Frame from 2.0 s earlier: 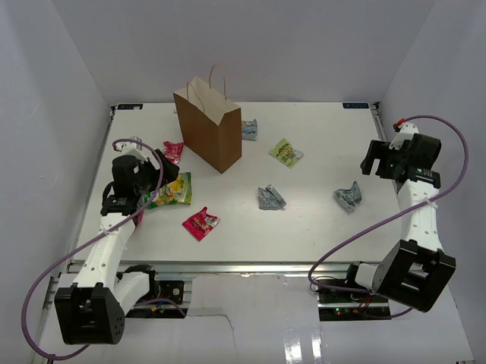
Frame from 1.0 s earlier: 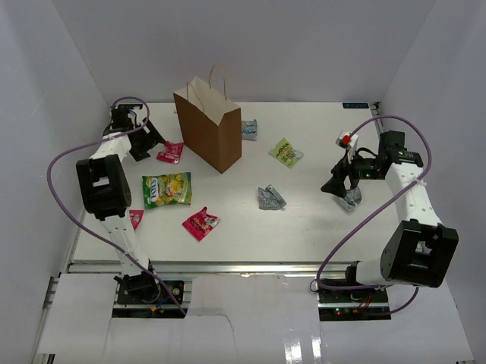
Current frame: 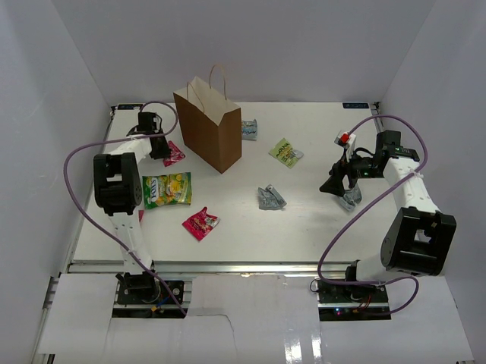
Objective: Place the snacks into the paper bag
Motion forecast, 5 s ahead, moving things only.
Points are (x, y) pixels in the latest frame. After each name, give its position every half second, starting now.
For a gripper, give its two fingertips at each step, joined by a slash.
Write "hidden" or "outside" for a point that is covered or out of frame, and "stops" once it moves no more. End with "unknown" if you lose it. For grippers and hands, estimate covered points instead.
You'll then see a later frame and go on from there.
red snack packet: (172, 153) (155, 133) (199, 80) (229, 70) (223, 82) (220, 99) hidden hidden hidden hidden hidden
silver snack packet: (271, 198) (271, 198) (271, 198) (271, 198) (271, 198) (271, 198) (271, 198) (271, 198) (273, 198) (268, 185) (234, 75)
robot's left gripper: (164, 156)/(168, 155) (149, 140)/(151, 138) (179, 87)/(181, 86) (222, 71)/(224, 70) (214, 88)/(216, 88) (207, 94)/(216, 92) (208, 84)/(228, 81) (189, 112)/(214, 115) (173, 164)/(196, 162) (180, 196)/(202, 192) (186, 215)/(208, 209)
robot's right gripper: (320, 188)/(328, 173) (319, 187)/(328, 172) (319, 183)/(328, 168) (319, 184)/(328, 169) (319, 186)/(328, 170) (319, 186)/(328, 170) (314, 188)/(323, 172) (272, 190)/(284, 174) (265, 199)/(277, 189) (267, 193)/(268, 192) (233, 70)/(235, 68)

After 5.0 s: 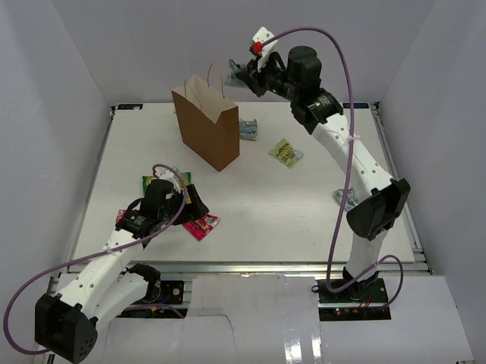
red snack packet: (201, 224) (201, 224) (201, 224) (201, 224) (201, 223) (210, 207) (230, 137) (226, 92) (217, 84) hidden hidden
silver snack packet: (237, 74) (210, 86) hidden hidden hidden hidden hidden hidden hidden hidden hidden
robot's left gripper: (186, 214)/(208, 209) (187, 218)/(208, 211) (188, 223)/(209, 215) (189, 223)/(211, 216) (196, 220)/(207, 216) (204, 211)/(209, 209) (228, 139)/(232, 138) (224, 70)/(229, 69) (210, 84)/(215, 82) (202, 87)/(223, 80) (206, 105)/(229, 107)
robot's right gripper: (236, 75)/(238, 73) (211, 86)/(214, 84) (210, 98)/(224, 88) (263, 148)/(274, 125) (285, 177)/(297, 157) (288, 181)/(299, 162) (290, 180)/(302, 161) (296, 177)/(309, 158) (298, 177)/(311, 158) (301, 176)/(315, 159) (325, 189)/(346, 180)

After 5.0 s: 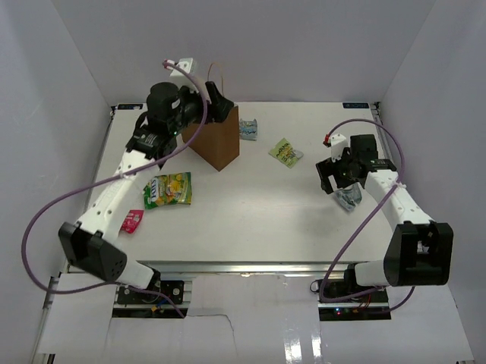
silver snack packet: (348, 197) (348, 197) (343, 197) (329, 183) (240, 105) (215, 93) hidden hidden hidden hidden hidden
green and yellow Fox's candy bag: (167, 190) (167, 190) (167, 190) (167, 190) (167, 190) (167, 190) (167, 190) (167, 189) (168, 188) (174, 186) (198, 190)
robot's left gripper: (209, 101)/(232, 102) (187, 160)/(209, 159) (184, 168)/(206, 165) (181, 173)/(203, 167) (175, 202)/(191, 184) (172, 207)/(186, 187) (173, 211)/(187, 190) (163, 207)/(172, 184) (168, 204)/(173, 185) (171, 190)/(172, 187) (195, 195)/(197, 195)
robot's right gripper: (322, 187)/(343, 177) (345, 200)/(369, 194) (343, 199)/(354, 196) (327, 182)/(330, 180) (237, 100)/(239, 96) (212, 90)/(216, 87) (212, 94)/(224, 86) (249, 127)/(262, 102) (295, 170)/(309, 152) (290, 184)/(297, 163) (247, 194)/(250, 174)

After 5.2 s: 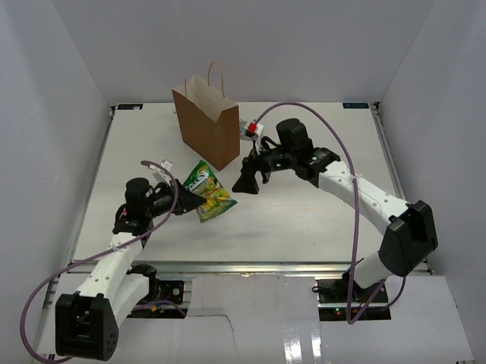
green and yellow Fox's candy bag: (208, 192) (220, 199) (219, 197) (221, 184) (216, 116) (213, 68) (203, 79) (207, 97) (211, 117) stops
robot's left gripper: (204, 199)/(205, 199) (215, 207)/(216, 207) (216, 205)/(217, 205) (210, 199)/(219, 201) (197, 187)/(211, 190) (192, 188)/(207, 189) (190, 188)/(206, 189) (180, 194)/(196, 185) (159, 206)/(171, 183) (132, 234)/(138, 211) (126, 229)/(132, 211)
robot's right gripper: (231, 189)/(240, 172) (211, 184)/(225, 175) (212, 187)/(215, 184) (212, 183)/(213, 182) (211, 98)/(211, 96) (213, 52)/(214, 50) (201, 65)/(203, 64) (199, 73)/(206, 66) (211, 94)/(225, 71) (276, 153)/(288, 136) (285, 166)/(297, 150)

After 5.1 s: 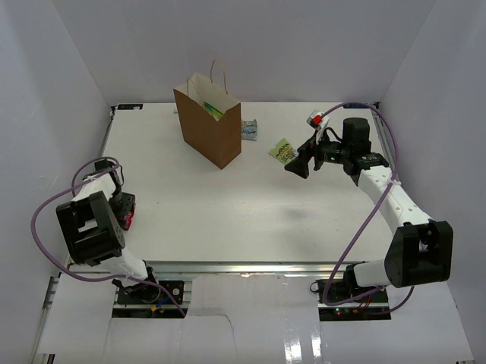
red snack packet: (125, 218) (123, 212) (140, 197) (175, 187) (198, 187) (210, 187) (218, 181) (224, 132) (221, 75) (216, 115) hidden
robot's left gripper: (125, 228)/(131, 212) (129, 219)/(130, 218) (152, 204)/(152, 204) (192, 197)/(192, 197) (219, 203)/(219, 203) (226, 202)/(226, 202) (224, 202)/(228, 199) (200, 175)/(215, 178) (190, 183)/(207, 183) (189, 184)/(206, 184) (191, 187)/(207, 186)
robot's right gripper: (285, 166)/(297, 150) (284, 167)/(296, 151) (284, 168)/(294, 152) (262, 184)/(267, 168) (207, 187)/(224, 176) (212, 182)/(226, 177) (218, 182)/(219, 182) (229, 129)/(229, 128) (223, 55)/(224, 55) (212, 81)/(223, 73) (267, 103)/(285, 94)

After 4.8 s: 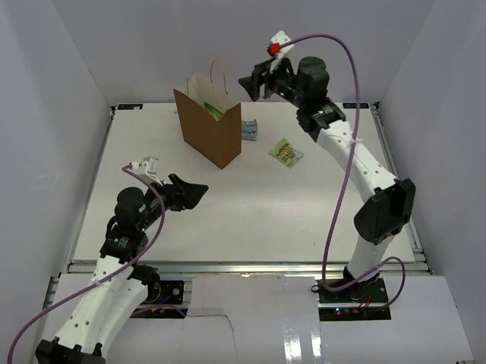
small light green snack packet: (286, 153) (286, 153) (286, 153) (286, 153) (284, 146) (269, 120) (230, 100) (215, 96) hidden hidden hidden
robot's right gripper: (239, 81)/(254, 68) (279, 147)/(300, 140) (278, 152)/(297, 144) (284, 154)/(293, 151) (290, 154)/(291, 154) (281, 130)/(281, 130) (213, 86)/(213, 85) (214, 94)/(219, 90) (228, 78)/(238, 71) (251, 103)/(267, 101) (244, 118)/(261, 119)

